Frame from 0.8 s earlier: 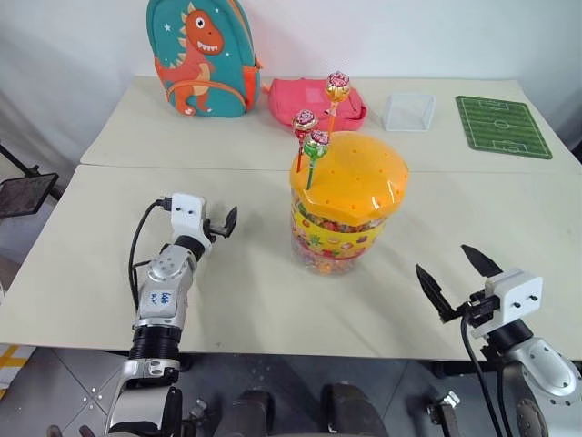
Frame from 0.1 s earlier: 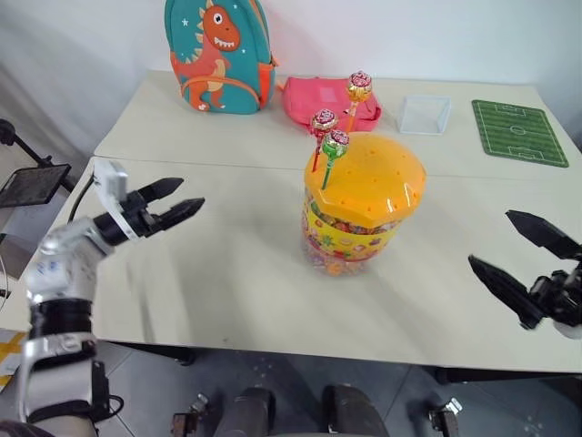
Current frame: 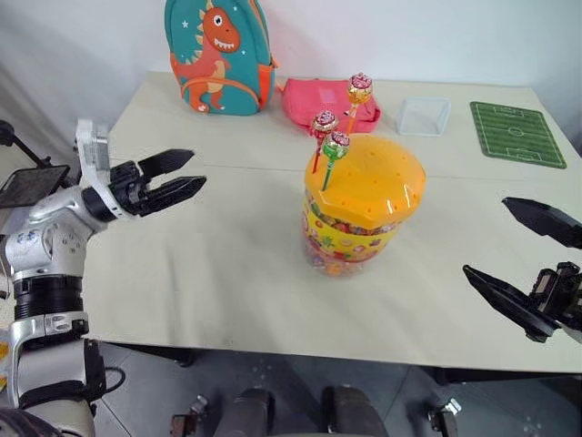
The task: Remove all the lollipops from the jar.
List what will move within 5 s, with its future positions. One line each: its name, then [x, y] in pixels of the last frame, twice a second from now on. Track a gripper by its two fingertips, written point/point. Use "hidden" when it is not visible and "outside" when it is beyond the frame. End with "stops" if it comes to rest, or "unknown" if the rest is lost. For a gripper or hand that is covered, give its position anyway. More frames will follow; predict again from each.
red lollipop: [321, 136] [314, 135] [319, 135] [322, 136] [300, 83] [225, 103] [140, 232] [129, 261] [128, 259] stops
green lollipop: [333, 156] [326, 155] [330, 155] [332, 155] [331, 154] [326, 155] [324, 155] [328, 155] [328, 155] [327, 155] [308, 88]
left gripper: [195, 152]/[206, 178] [274, 117]/[285, 158] [300, 132]/[305, 158] [316, 144]/[317, 159] [301, 94]/[302, 103] [229, 113]/[231, 116] [141, 238]/[142, 241] [151, 252]/[158, 263] [235, 201]/[241, 232] [319, 149]/[324, 202] [320, 102]/[323, 117]
right gripper: [502, 200]/[463, 267] [511, 214]/[469, 269] [510, 215]/[465, 266] [507, 216]/[460, 264] [504, 214]/[457, 262] [481, 216]/[441, 269] [441, 226]/[415, 286] [434, 229]/[412, 289] [459, 225]/[430, 282] [485, 222]/[447, 275] [483, 224]/[444, 278]

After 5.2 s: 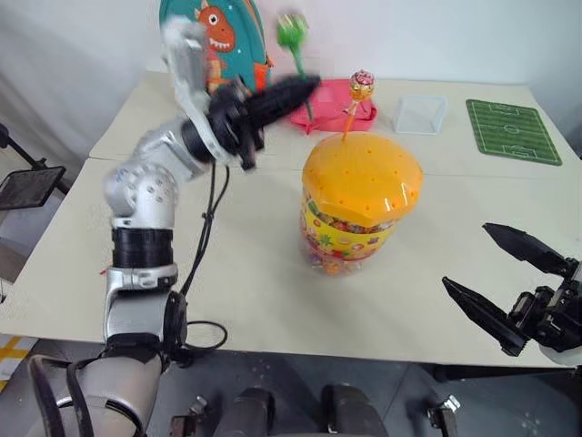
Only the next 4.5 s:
red lollipop: [127, 256] [126, 257] [124, 258] [127, 256] hidden [125, 257] [125, 257] [109, 269] [114, 263] [116, 262]
green lollipop: [296, 55] [170, 215] [157, 261] [167, 261] [161, 265] hidden hidden [149, 271] [156, 267] [159, 267]
orange lollipop: [358, 97] [357, 97] [347, 97] [354, 97] [344, 97] [352, 96] [356, 92] [212, 137] [199, 210] [188, 244]
left gripper: [318, 77]/[320, 81] [173, 226]/[176, 229] [157, 270]/[160, 274] [164, 172]/[174, 188] [306, 68]/[320, 109] [344, 101]/[354, 133] [353, 116]/[356, 121] [208, 152]/[210, 155] [190, 214]/[199, 222] [173, 236]/[192, 251]
right gripper: [483, 225]/[443, 279] [442, 233]/[416, 293] [409, 286]/[408, 360] [493, 210]/[465, 266] [546, 182]/[503, 227] [531, 175]/[483, 219] [529, 178]/[480, 222] [477, 208]/[444, 261] [424, 244]/[409, 308] [401, 268]/[398, 337]

